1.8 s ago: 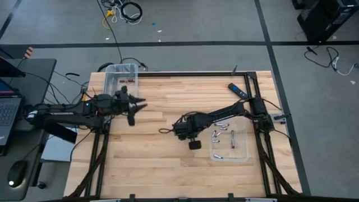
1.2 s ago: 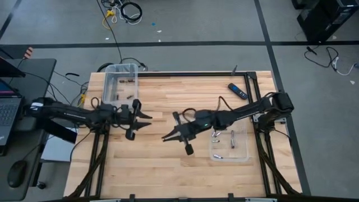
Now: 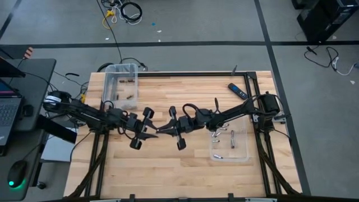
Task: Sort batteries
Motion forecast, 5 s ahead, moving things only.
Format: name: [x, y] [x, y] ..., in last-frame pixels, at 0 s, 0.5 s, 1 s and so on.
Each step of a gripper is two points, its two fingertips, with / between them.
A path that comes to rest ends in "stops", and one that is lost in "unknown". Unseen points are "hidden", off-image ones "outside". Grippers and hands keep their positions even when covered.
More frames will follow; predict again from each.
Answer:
clear tray of silver batteries: [229, 136] [229, 136] [229, 136] [229, 136] [229, 136] [229, 136] [229, 136] [229, 136] [219, 136] [209, 135] [208, 135]
robot's left gripper: [160, 131]/[158, 137] [160, 130]/[160, 131] [142, 95]/[142, 96] [122, 89]/[123, 89] [121, 88]/[125, 89] [142, 92]/[144, 97] [151, 95]/[153, 100] stops
robot's right gripper: [157, 130]/[157, 130] [157, 130]/[156, 128] [175, 124]/[175, 120] [178, 125]/[179, 120] [179, 125]/[179, 121] [215, 121]/[216, 119] [245, 125]/[245, 125] [255, 136]/[255, 136] [240, 135]/[240, 135] [226, 128]/[226, 128] [243, 115]/[243, 115]

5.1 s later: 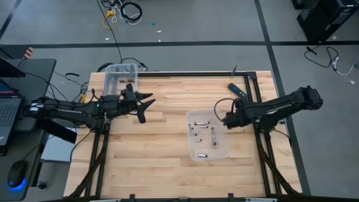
clear tray of silver batteries: [208, 135] [208, 135] [208, 135] [208, 135] [208, 135] [206, 136] [200, 147] [194, 155] stops
robot's right gripper: [243, 114]/[243, 114] [249, 111]/[249, 111] [244, 114]/[244, 114] [242, 114]/[242, 114] [238, 108]/[238, 108] [245, 109]/[245, 109] [249, 116]/[249, 116] [250, 116]/[250, 116] [250, 118]/[250, 118] [248, 119]/[248, 119] [254, 115]/[254, 115]

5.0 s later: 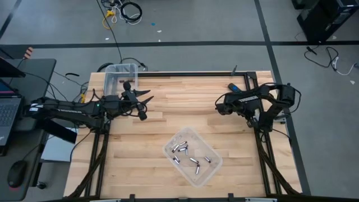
dark battery: hidden hidden hidden hidden hidden hidden [199, 124] [187, 126] [177, 129] [171, 130] [166, 130]
robot's left gripper: [150, 91]/[153, 96] [150, 91]/[153, 96] [150, 90]/[153, 95] [150, 90]/[153, 95] [150, 90]/[153, 95] [150, 90]/[153, 95] [152, 114]/[152, 119] [145, 121]/[146, 125] [149, 126]/[148, 128] [158, 126]/[157, 129] [164, 127]/[163, 130]
robot's right gripper: [254, 115]/[254, 115] [250, 115]/[250, 115] [252, 115]/[252, 115] [250, 116]/[250, 116] [250, 110]/[250, 110] [219, 103]/[219, 103] [204, 97]/[204, 97] [177, 100]/[177, 100] [162, 99]/[162, 99] [177, 120]/[177, 120] [186, 120]/[186, 120]

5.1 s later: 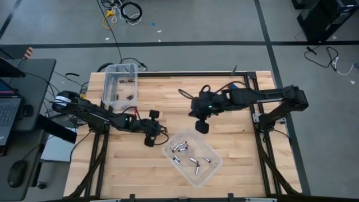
robot's left gripper: [165, 127]/[164, 130] [166, 125]/[166, 128] [166, 123]/[165, 126] [166, 129]/[164, 132] [165, 129]/[164, 132] [168, 129]/[165, 134] [166, 130]/[163, 134] [163, 131]/[163, 131] [160, 114]/[160, 115] [120, 83]/[121, 83] [116, 86]/[120, 88]
robot's right gripper: [189, 117]/[189, 117] [204, 108]/[204, 108] [206, 110]/[206, 110] [207, 110]/[207, 110] [205, 108]/[205, 108] [203, 109]/[203, 109] [203, 109]/[203, 109] [203, 109]/[203, 109] [204, 110]/[204, 110] [202, 114]/[202, 114] [202, 119]/[202, 119]

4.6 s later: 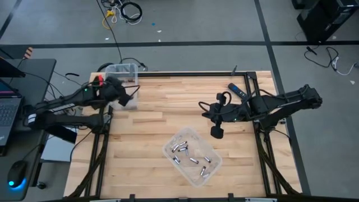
clear tray of silver batteries: [192, 157] [192, 157] [192, 157] [193, 156] [194, 156] [202, 153] [207, 151] [208, 150] [211, 148] [211, 148] [219, 148]
robot's left gripper: [117, 85]/[118, 85] [117, 85]/[121, 87] [142, 105]/[143, 109] [154, 154]/[154, 154] [165, 150]/[165, 150] [178, 137]/[178, 137] [182, 131]/[182, 131] [186, 144]/[186, 144] [192, 135]/[192, 135] [193, 148]/[193, 148] [201, 148]/[201, 148]
robot's right gripper: [202, 116]/[202, 116] [202, 120]/[202, 120] [203, 123]/[203, 123] [205, 128]/[205, 128] [206, 135]/[206, 135] [208, 139]/[208, 139] stops

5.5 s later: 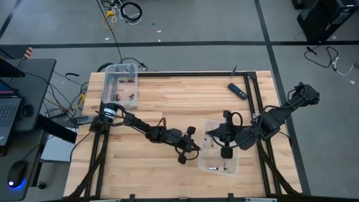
clear tray of silver batteries: [220, 148] [222, 147] [223, 147] [226, 146] stops
robot's left gripper: [202, 149]/[202, 149] [204, 149]/[204, 149] [202, 160]/[202, 160] [208, 159]/[208, 159] [208, 159]/[208, 159] [207, 158]/[207, 158] [178, 138]/[178, 138] [154, 117]/[154, 117] [147, 116]/[147, 116] [141, 117]/[141, 117] [143, 120]/[143, 120]
robot's right gripper: [208, 134]/[208, 134] [205, 132]/[205, 132] [199, 120]/[199, 120] [189, 117]/[189, 117] [185, 113]/[185, 113] [188, 124]/[188, 124] [203, 130]/[203, 130] [220, 117]/[220, 117] [238, 104]/[238, 104] [240, 107]/[240, 107] [230, 115]/[230, 115]

